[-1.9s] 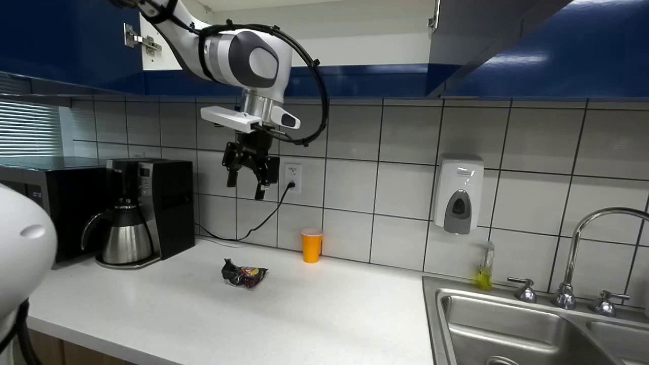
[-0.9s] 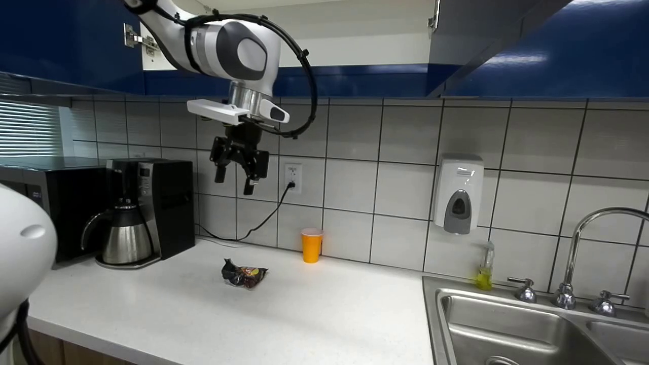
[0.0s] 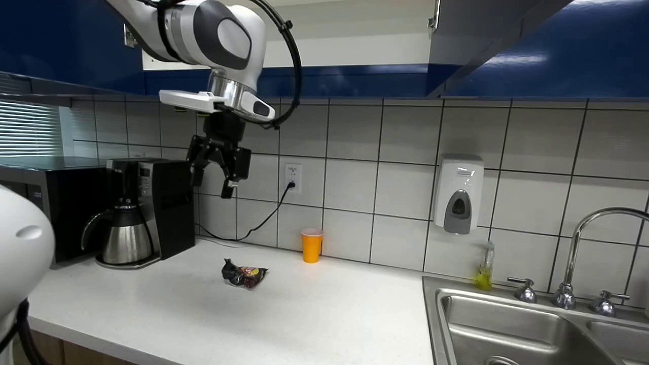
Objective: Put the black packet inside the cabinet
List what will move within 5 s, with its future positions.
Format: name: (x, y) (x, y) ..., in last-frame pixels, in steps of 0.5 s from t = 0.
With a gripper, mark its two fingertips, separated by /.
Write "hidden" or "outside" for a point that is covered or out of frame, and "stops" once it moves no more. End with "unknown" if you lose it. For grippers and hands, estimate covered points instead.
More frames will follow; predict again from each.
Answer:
gripper: (227, 198)/(197, 188) (240, 226)/(208, 216) (256, 250)/(224, 240) (267, 268)/(236, 260) (270, 267)/(240, 261) (266, 266)/(238, 261) (262, 268)/(234, 263) (264, 273)/(237, 269) stops

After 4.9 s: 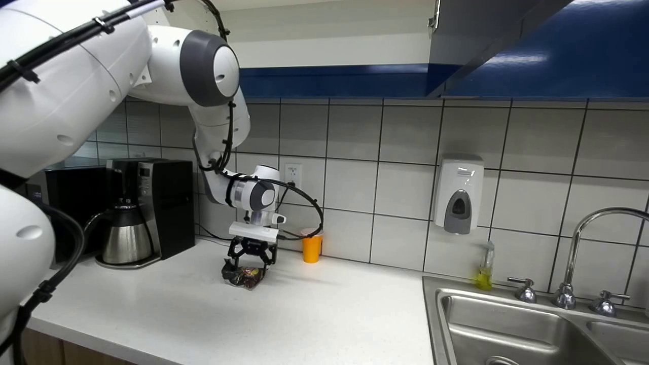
black snack packet: (243, 275) (243, 275) (245, 274) (247, 272) (250, 272) (255, 264) (255, 258) (250, 254) (244, 251) (238, 247) (226, 247)
gripper: (263, 274)/(236, 271) (262, 275)/(237, 271) (256, 276)/(244, 274) (253, 274)/(251, 274) (255, 274)/(254, 274) (260, 267)/(259, 266) (260, 260)/(259, 260) (258, 257)/(256, 256) (253, 251)/(251, 251) (244, 250)/(242, 249) (233, 249)/(232, 249)

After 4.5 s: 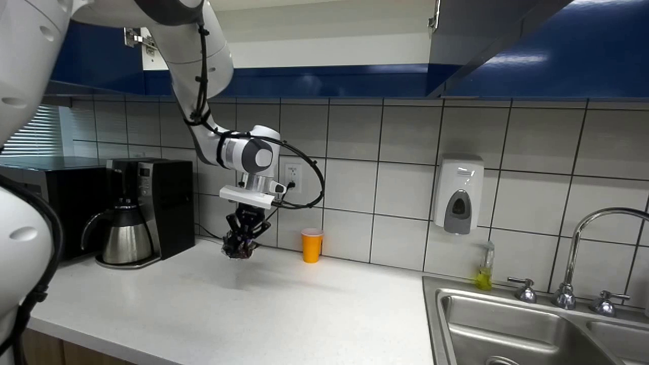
black snack packet: (238, 247) (227, 247) (216, 246) (202, 245) (193, 242) (192, 233) (193, 222) (191, 206) (190, 187) (193, 168) (196, 150)
gripper: (244, 250)/(243, 250) (234, 249)/(232, 249) (222, 249)/(220, 248) (209, 248)/(207, 247) (199, 245)/(197, 245) (201, 234)/(199, 233) (202, 223)/(200, 223) (199, 209)/(197, 209) (197, 190)/(194, 189) (202, 167)/(199, 167) (203, 152)/(201, 152)

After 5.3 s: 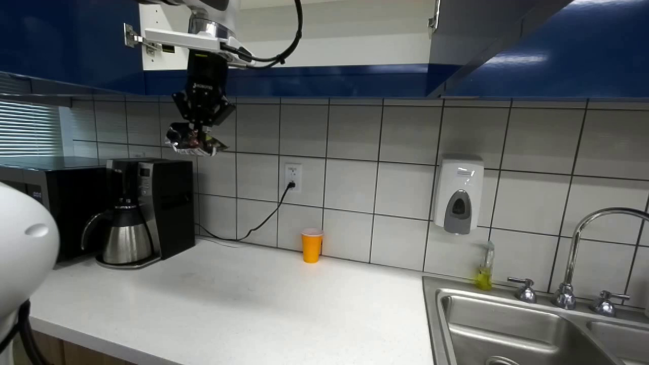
black snack packet: (194, 140) (196, 128) (200, 109) (202, 95) (205, 77) (209, 57) (220, 48) (234, 50) (243, 51) (251, 49) (263, 54)
gripper: (201, 144)/(199, 143) (203, 131)/(201, 131) (208, 112)/(205, 112) (210, 98)/(208, 98) (212, 77)/(209, 76) (214, 57)/(212, 57) (226, 49)/(225, 49) (239, 51)/(237, 51) (250, 51)/(248, 51) (256, 50)/(255, 50) (269, 56)/(267, 57)

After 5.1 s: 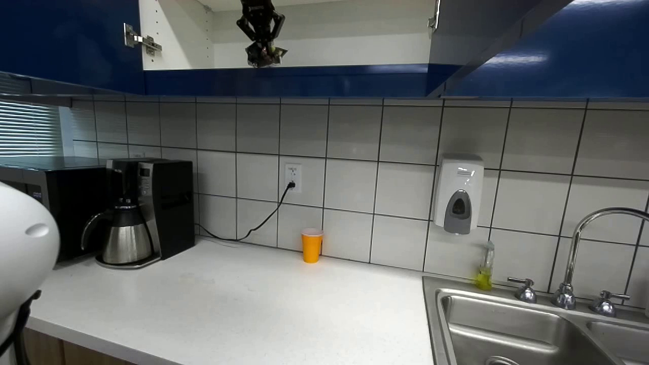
gripper: (270, 57)/(269, 57) (279, 60)/(278, 60) (284, 63)/(281, 63) (295, 61)/(275, 64) (299, 58)/(271, 61) (300, 56)/(272, 59) (298, 49)/(271, 53) (295, 40)/(266, 44) (285, 38)/(256, 42) (269, 38)/(238, 41) (257, 42)/(224, 44)

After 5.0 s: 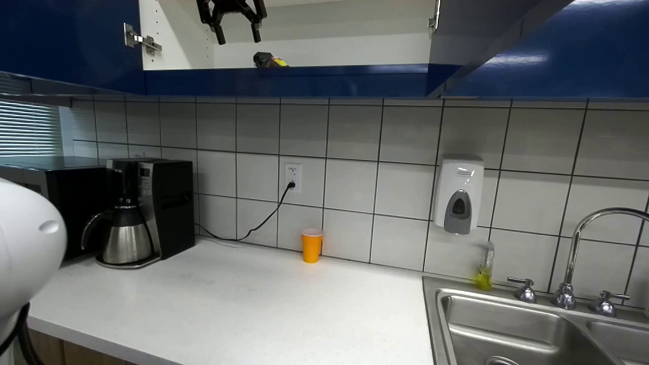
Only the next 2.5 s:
gripper: (257, 42)/(224, 44) (243, 49)/(208, 50) (240, 76)/(205, 73) (228, 102)/(193, 95) (213, 124)/(177, 115) (209, 136)/(172, 126)

